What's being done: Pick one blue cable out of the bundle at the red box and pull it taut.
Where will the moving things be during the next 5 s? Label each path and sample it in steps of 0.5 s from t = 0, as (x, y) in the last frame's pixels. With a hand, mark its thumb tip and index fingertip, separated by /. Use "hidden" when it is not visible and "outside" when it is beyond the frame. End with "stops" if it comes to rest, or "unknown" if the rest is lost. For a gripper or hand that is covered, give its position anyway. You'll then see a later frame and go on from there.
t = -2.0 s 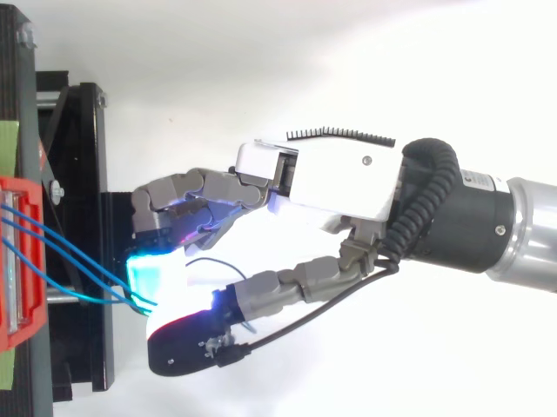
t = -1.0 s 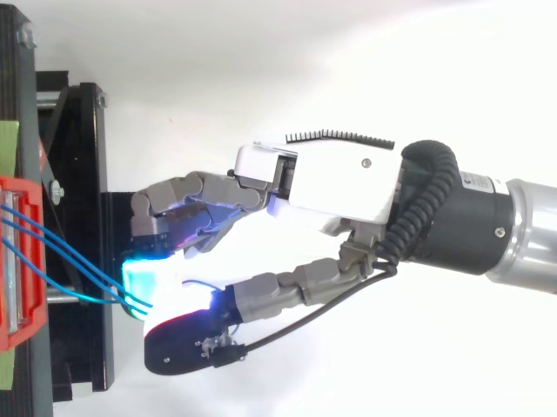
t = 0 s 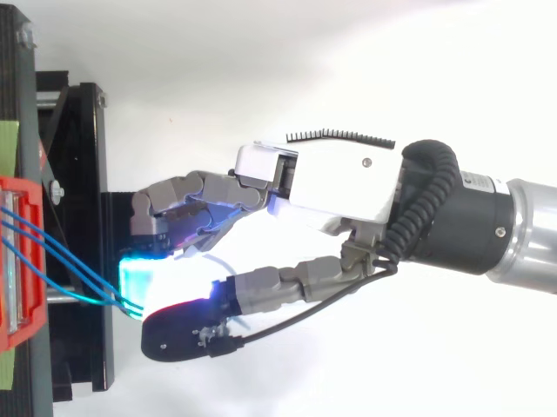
blue cable: (127, 300) (126, 300) (137, 295) (135, 296) (134, 295) (134, 294) (131, 300) (129, 307) (141, 299) (136, 292) (137, 290)
blue cable: (121, 306) (121, 306) (131, 301) (129, 304) (129, 303) (129, 301) (125, 307) (122, 312) (133, 305) (131, 300) (131, 297)
robot hand: (150, 317)/(143, 314) (147, 328)/(144, 313) (158, 348)/(159, 310) (159, 341)/(160, 315) (158, 338)/(158, 314) (157, 336)/(157, 312) (158, 335)/(148, 314) (159, 334)/(140, 317) (159, 348)/(160, 313) (158, 340)/(162, 313) (156, 336)/(160, 310)

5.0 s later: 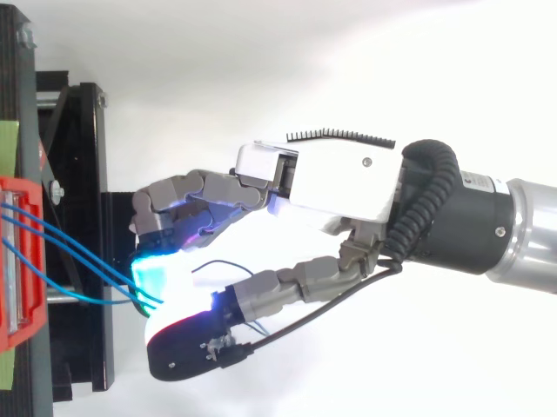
blue cable: (131, 297) (131, 298) (120, 312) (118, 317) (121, 317) (123, 318) (122, 320) (121, 320) (120, 320) (120, 321) (119, 337)
robot hand: (156, 336)/(160, 310) (157, 337)/(159, 311) (159, 336)/(148, 316) (159, 336)/(150, 315) (159, 337)/(153, 314) (159, 337)/(154, 315) (159, 339)/(155, 316) (160, 340)/(156, 316) (161, 341)/(157, 316) (171, 350)/(167, 324) (199, 343)/(196, 320)

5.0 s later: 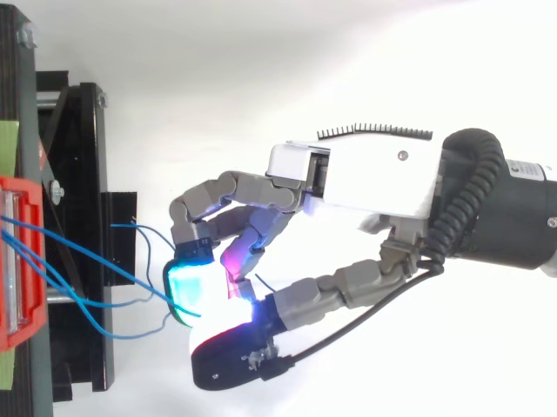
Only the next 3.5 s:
blue cable: (94, 304) (91, 310) (89, 316) stops

